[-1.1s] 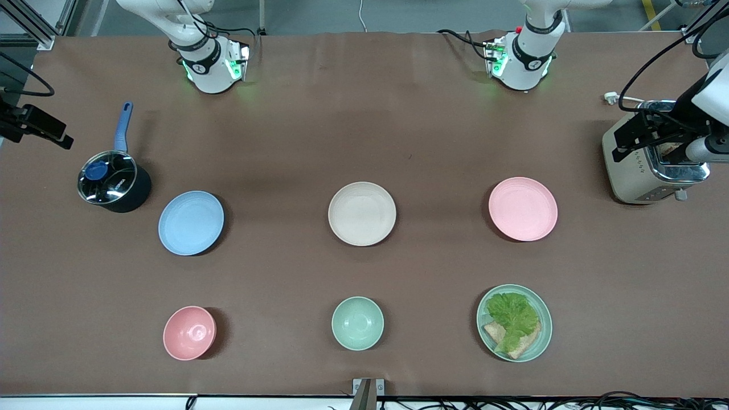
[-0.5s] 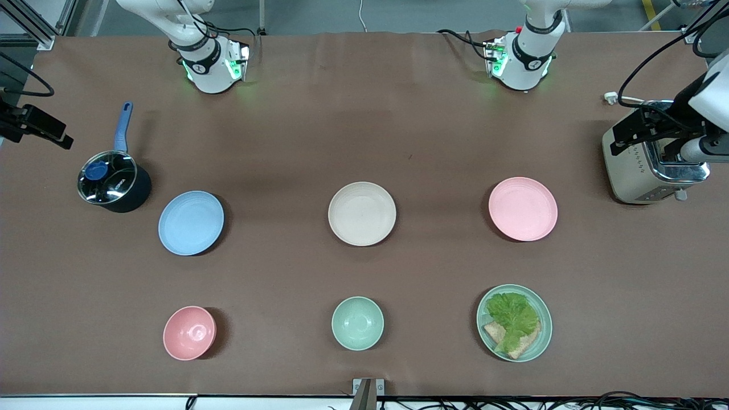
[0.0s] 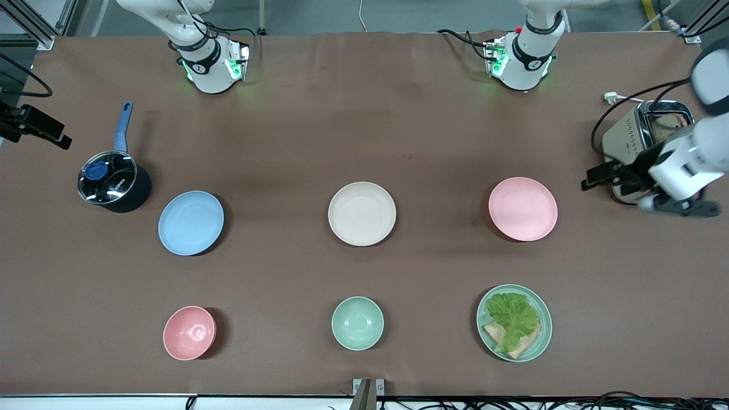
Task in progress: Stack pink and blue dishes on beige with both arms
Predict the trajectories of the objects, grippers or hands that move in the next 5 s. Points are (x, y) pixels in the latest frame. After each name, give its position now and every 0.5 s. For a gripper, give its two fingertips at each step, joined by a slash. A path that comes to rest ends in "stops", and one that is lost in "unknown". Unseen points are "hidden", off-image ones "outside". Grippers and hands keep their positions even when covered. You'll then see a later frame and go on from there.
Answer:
pink plate: (523, 208) (523, 208) (523, 208) (522, 209) (514, 213) (453, 213) (397, 213) (372, 213) (362, 213) hidden hidden
blue plate: (191, 222) (191, 222) (191, 222) (191, 222) (191, 222) (191, 222) (191, 221) (185, 221) (203, 219) (263, 216) (323, 212)
robot's left gripper: (585, 186)/(621, 191) (559, 209)/(590, 214) (544, 217)/(570, 222) (546, 217)/(556, 220) (551, 218)/(553, 219) (480, 220)/(482, 220) (422, 211)/(424, 211) (398, 204)/(399, 204) (384, 210)/(403, 209) (434, 222)/(467, 215) (540, 225)/(579, 220)
robot's right gripper: (21, 138)/(67, 145) (21, 140)/(67, 147) (60, 179)/(102, 184) (110, 220)/(140, 219) (148, 221)/(170, 220) (162, 221)/(176, 219) (165, 220)/(166, 220) (150, 220)/(151, 220) (167, 213)/(168, 213) (253, 198)/(255, 198) (326, 193)/(327, 193)

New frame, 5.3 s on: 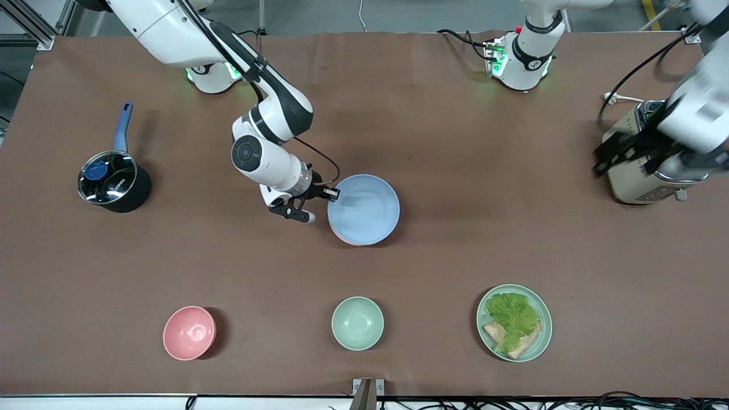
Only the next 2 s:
robot's left gripper: (597, 174)/(642, 172) (638, 108)/(690, 107) (637, 130)/(690, 128) stops
robot's right gripper: (334, 198)/(335, 199) (335, 198)/(337, 198) (322, 199)/(336, 202) (229, 191)/(262, 201) (78, 155)/(117, 170)

